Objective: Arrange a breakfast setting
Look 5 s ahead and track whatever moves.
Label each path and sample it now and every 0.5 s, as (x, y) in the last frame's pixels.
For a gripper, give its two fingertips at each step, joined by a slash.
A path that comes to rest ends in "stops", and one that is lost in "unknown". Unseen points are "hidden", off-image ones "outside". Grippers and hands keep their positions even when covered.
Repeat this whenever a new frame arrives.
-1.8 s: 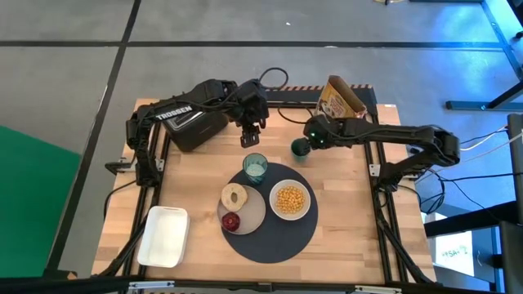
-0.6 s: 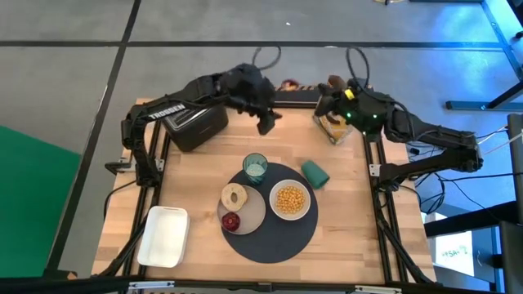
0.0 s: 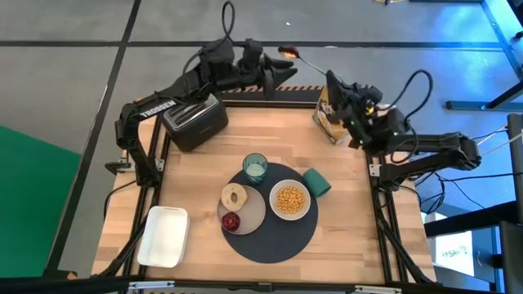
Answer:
metal spoon with teal handle: (311, 65) (308, 63) (305, 64) (281, 75) (252, 146) (247, 220) (257, 246) (268, 242) (275, 234) stops
robot's left gripper: (293, 62)/(296, 69) (305, 57)/(306, 64) (302, 55)/(302, 59) (295, 62)/(295, 62) (259, 144)/(259, 144) (269, 213)/(269, 213) (255, 247)/(255, 247) (278, 245)/(278, 245) (273, 241)/(273, 241) (274, 241)/(273, 243) (276, 235)/(275, 240)
robot's right gripper: (329, 72)/(329, 72) (328, 70)/(328, 70) (324, 70)/(324, 70) (302, 80)/(303, 76) (318, 89)/(324, 83) (322, 98)/(328, 92) (324, 112)/(326, 108) (331, 134)/(332, 129) (335, 141)/(336, 134) stops

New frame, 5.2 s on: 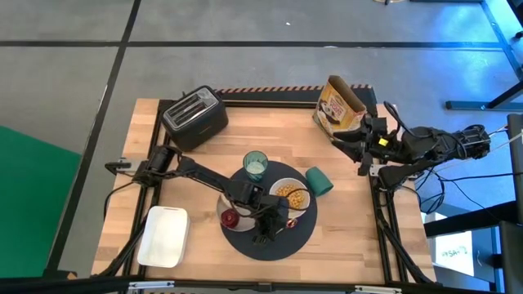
dark green cup: (319, 181) (319, 181) (318, 182) (318, 182) (313, 162) (308, 142) (309, 145) (311, 148) stops
robot's left gripper: (275, 236)/(274, 241) (284, 199)/(284, 206) (267, 151)/(268, 158) (261, 132)/(265, 140) (261, 124)/(265, 132) (258, 109)/(263, 117) (254, 96)/(259, 103) (250, 87)/(255, 94) (238, 68)/(242, 75) (255, 108)/(255, 112) (218, 141)/(218, 141)
robot's right gripper: (332, 142)/(333, 136) (347, 167)/(351, 161) (333, 186)/(336, 178) (324, 190)/(330, 174) (320, 176)/(322, 174) (314, 137)/(314, 137) (317, 140)/(317, 140) (314, 143)/(315, 139) (303, 125)/(307, 117) (301, 97)/(300, 96) (329, 113)/(329, 113)

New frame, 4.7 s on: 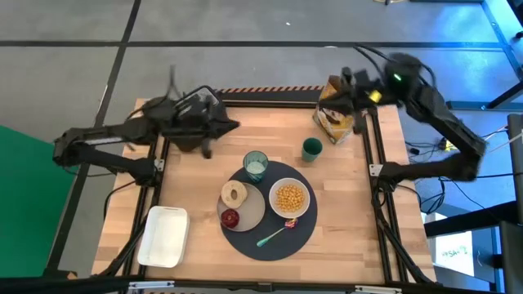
robot's left gripper: (242, 122)/(242, 123) (216, 149)/(216, 149) (214, 160)/(214, 160) (206, 165)/(206, 165) (203, 163)/(203, 163) (204, 167)/(204, 167) (205, 170)/(205, 170) stops
robot's right gripper: (317, 104)/(317, 103) (329, 129)/(329, 129) (337, 143)/(337, 143) (339, 148)/(339, 148) (333, 151)/(333, 151) (335, 161)/(335, 161) (333, 164)/(333, 164) (332, 167)/(332, 167) (330, 169)/(330, 169) stops

